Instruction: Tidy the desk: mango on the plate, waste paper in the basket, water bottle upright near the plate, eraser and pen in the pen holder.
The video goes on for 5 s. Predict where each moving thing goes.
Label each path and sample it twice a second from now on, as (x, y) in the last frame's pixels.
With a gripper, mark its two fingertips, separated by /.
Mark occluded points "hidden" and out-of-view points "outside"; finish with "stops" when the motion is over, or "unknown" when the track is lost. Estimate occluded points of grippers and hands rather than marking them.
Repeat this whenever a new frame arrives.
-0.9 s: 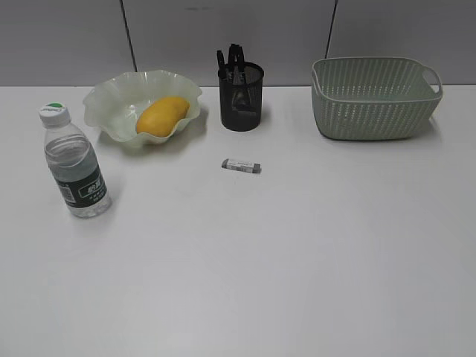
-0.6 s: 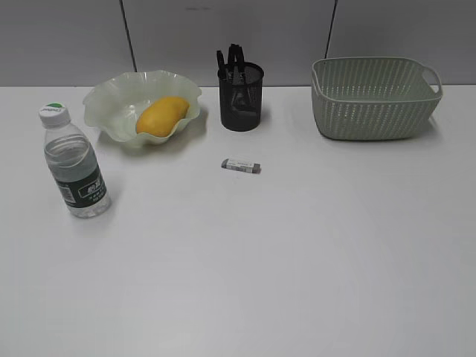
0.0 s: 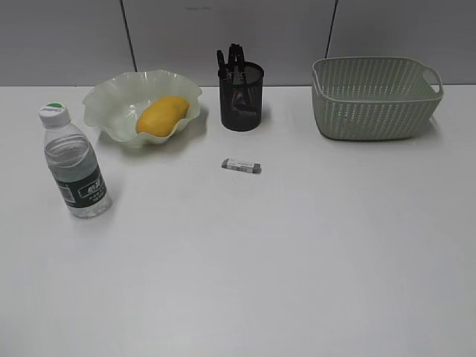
small grey and white eraser: (241, 166) (241, 166) (241, 166) (241, 166) (241, 166) (241, 166) (241, 166) (241, 166) hidden hidden (227, 40)
robot's left gripper: outside (21, 92)/(49, 111) (180, 104)/(187, 129) (224, 126)/(224, 151) (233, 145)/(232, 168) (249, 144)/(249, 163) (249, 160)/(248, 178) (247, 166)/(247, 173) (248, 60)/(251, 66) (235, 21)/(241, 24) (233, 19)/(239, 21)

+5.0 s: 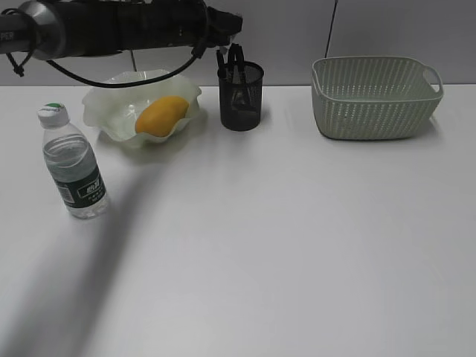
robot's left gripper: (233, 21)/(239, 23) (233, 13)/(239, 15) (234, 11)/(240, 14) outside outside outside outside outside stops

